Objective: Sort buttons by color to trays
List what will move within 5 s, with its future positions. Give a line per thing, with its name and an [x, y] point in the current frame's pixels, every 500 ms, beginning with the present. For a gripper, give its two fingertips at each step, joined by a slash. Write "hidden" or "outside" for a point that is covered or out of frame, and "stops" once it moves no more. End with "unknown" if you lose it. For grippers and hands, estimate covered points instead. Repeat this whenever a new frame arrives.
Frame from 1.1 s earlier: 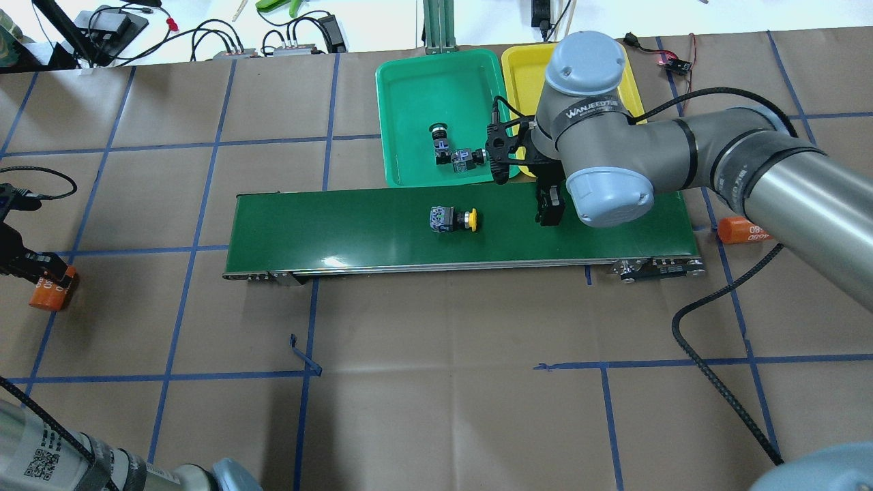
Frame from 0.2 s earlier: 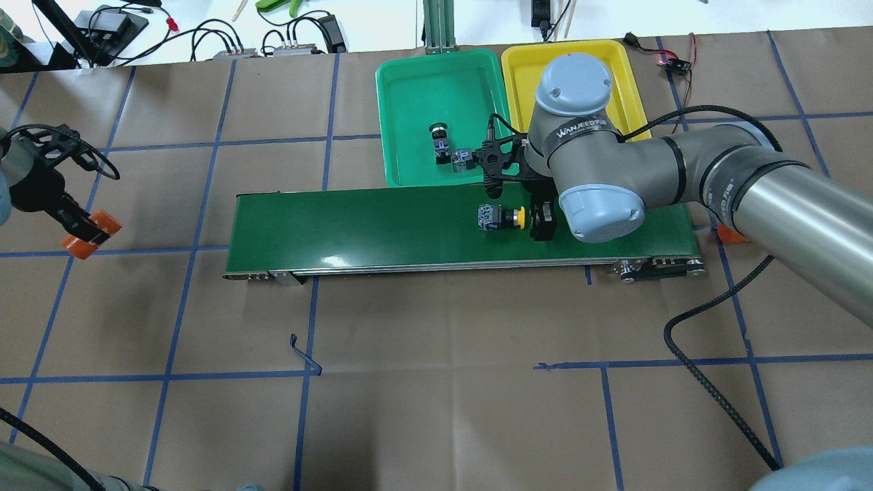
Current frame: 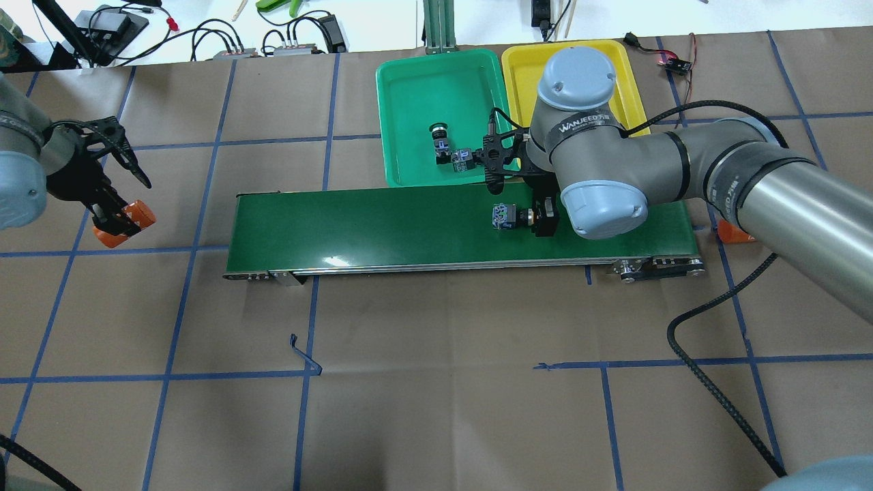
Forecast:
orange cylinder marked 4680: [124, 224] [194, 217] [254, 231] [276, 232] [297, 229] [316, 227] [350, 225] [384, 224] [413, 222] [432, 222] [469, 220]
yellow-capped push button: [514, 217] [543, 214] [576, 203] [598, 160] [593, 112] [582, 87] [566, 105] [559, 117] stops
robot's left gripper: [127, 213]/[137, 232] [199, 205]/[200, 228] [261, 222]/[258, 245] [271, 217]/[267, 249] [258, 197]/[258, 242] [210, 192]/[241, 230] [169, 171]/[235, 185] [180, 163]/[251, 158] [191, 164]/[263, 156] stops
robot's right gripper: [538, 227]/[534, 182] [554, 222]/[551, 197] [588, 209]/[585, 193] [614, 173]/[611, 156] [607, 99]/[605, 83] [583, 92]/[582, 78] [567, 115]/[566, 100] [578, 101]/[574, 62] [593, 97]/[610, 56] [608, 115]/[662, 88] [616, 140]/[690, 139]

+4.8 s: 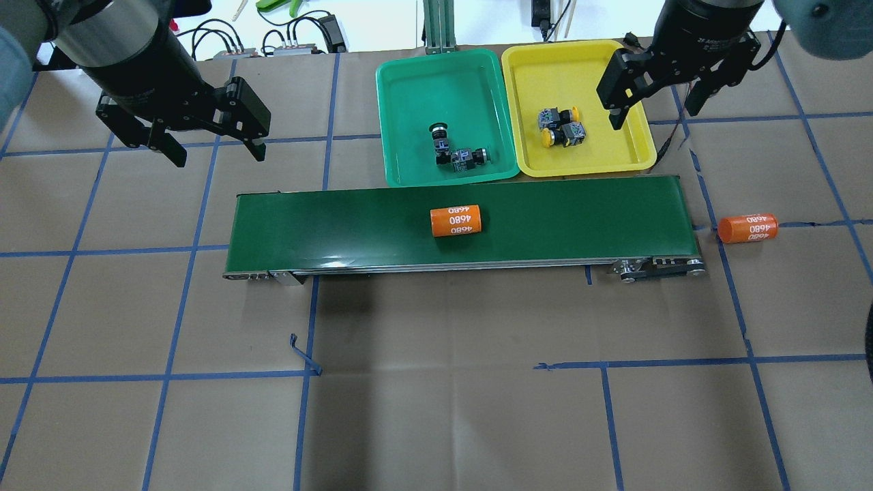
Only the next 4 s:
orange cylinder marked 4680: [456, 221] [484, 220] [504, 220] [537, 218] [567, 216] [594, 215] [626, 213] [647, 213] [682, 215]
robot's right gripper: [616, 124]/[684, 112] [607, 158]/[682, 164] [596, 150]/[669, 157] [594, 131]/[667, 137] [602, 129]/[675, 134] stops

